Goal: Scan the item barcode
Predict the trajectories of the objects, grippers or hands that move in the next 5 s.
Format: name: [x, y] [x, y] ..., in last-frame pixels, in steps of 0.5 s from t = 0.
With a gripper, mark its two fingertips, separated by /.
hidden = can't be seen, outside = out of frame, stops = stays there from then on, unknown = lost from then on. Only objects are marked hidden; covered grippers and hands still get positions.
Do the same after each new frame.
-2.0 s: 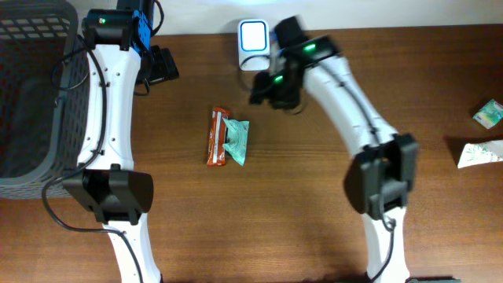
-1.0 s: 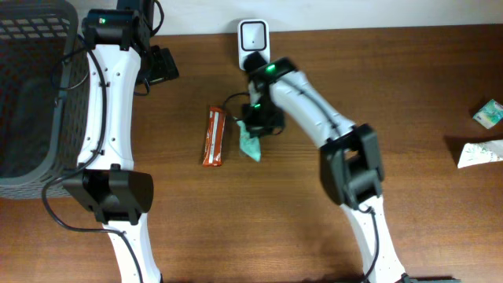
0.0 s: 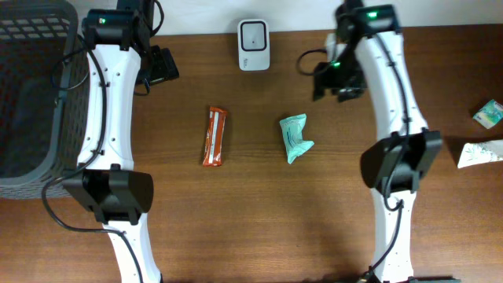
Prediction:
teal snack packet: [295, 138] [297, 139] [271, 67] hidden [485, 118] [477, 128] stops
red snack bar: [215, 136] [215, 136] [215, 136] [215, 136] [215, 136] [215, 136] [215, 136] [215, 137] [237, 139] [243, 140] [245, 140]
right gripper: [316, 98]/[344, 100] [284, 139]/[299, 133] [265, 72]/[275, 70] [257, 33]/[265, 31] [449, 96]/[457, 98] [423, 107]/[441, 116] [264, 112]/[291, 119] [215, 128]/[234, 133] [246, 123]/[272, 123] [239, 145]/[258, 137] [237, 149]/[249, 140]

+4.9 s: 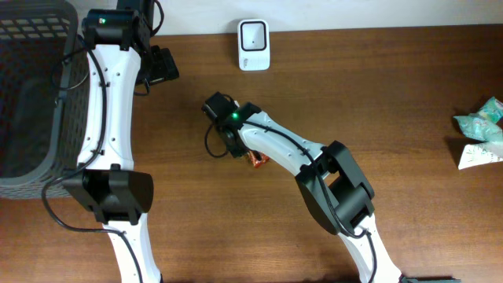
red snack bar: [245, 140] hidden [239, 123] [270, 133] [271, 105] [260, 64] [266, 41] [435, 100] [480, 133] [481, 138] hidden
right gripper: [238, 149]/[251, 141] [231, 146]/[241, 139] [233, 130]/[242, 125] [272, 124]/[281, 133] [276, 101]/[290, 106] [259, 68]/[270, 68] [262, 47]/[271, 45] [436, 93]/[444, 96] outside outside [379, 152]/[375, 131]

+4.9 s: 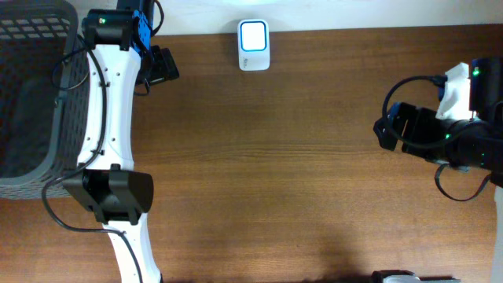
left gripper: [126, 85]/[174, 76] [126, 85]/[174, 76] [126, 85]/[174, 76] [126, 85]/[174, 76] [126, 85]/[174, 76] [126, 85]/[174, 76] [126, 85]/[174, 76] [127, 86]/[176, 77] [130, 107]/[180, 102] [115, 163]/[169, 164] [111, 170]/[166, 172]
right gripper: [380, 145]/[377, 126] [373, 182]/[367, 151] [357, 173]/[396, 162] [357, 170]/[404, 165] stops

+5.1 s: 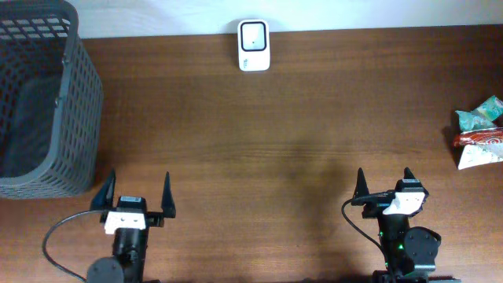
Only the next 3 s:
left gripper: [112, 169]/[167, 171] [119, 173]/[167, 171] [123, 178]/[170, 175] stops

